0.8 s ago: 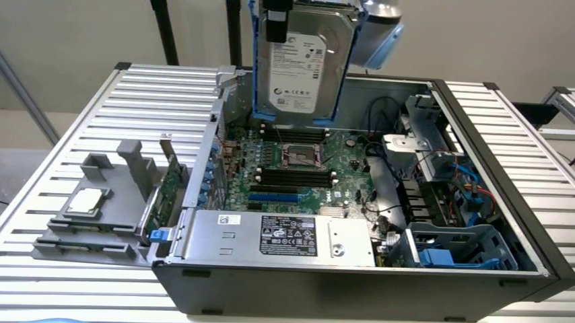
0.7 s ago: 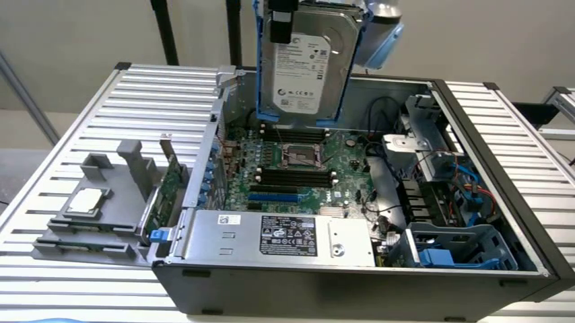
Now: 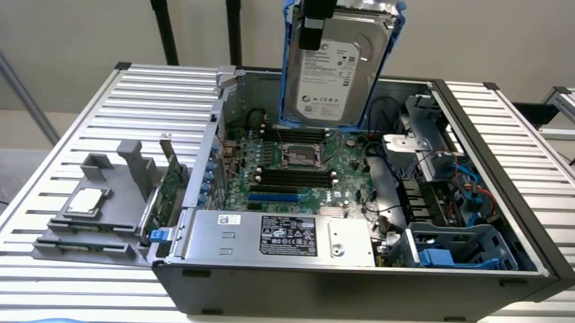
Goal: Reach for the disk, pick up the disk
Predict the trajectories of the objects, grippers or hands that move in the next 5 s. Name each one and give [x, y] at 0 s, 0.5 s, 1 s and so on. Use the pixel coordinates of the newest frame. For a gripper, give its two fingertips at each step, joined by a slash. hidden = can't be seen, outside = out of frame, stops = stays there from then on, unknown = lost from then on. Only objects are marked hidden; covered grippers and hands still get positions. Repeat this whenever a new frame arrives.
hard disk in blue caddy: [335, 68] [351, 74] [366, 81] [379, 89] [393, 96] [408, 105] [424, 113] [441, 123] [457, 133] [476, 142] [494, 150]
gripper: [309, 35]/[310, 46] [325, 40]/[327, 51] [338, 46]/[340, 58] [351, 53]/[354, 66] [365, 60]/[368, 74] [379, 68]/[384, 83] [394, 76]/[400, 92] [410, 85]/[417, 101] [428, 94]/[435, 111] [447, 102]/[456, 121] [466, 110]/[476, 129]

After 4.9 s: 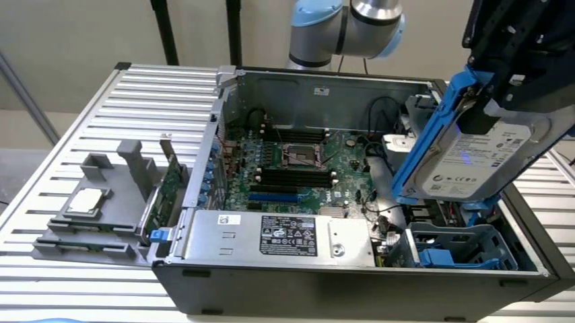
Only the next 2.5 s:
hard disk in blue caddy: [491, 149] [506, 156] [516, 162] [518, 169] [519, 176] [521, 182]
gripper: [462, 108]/[472, 127] [479, 116]/[490, 135] [495, 123]/[506, 143] [502, 131]/[514, 151] [498, 138]/[510, 158] [497, 146]/[508, 166]

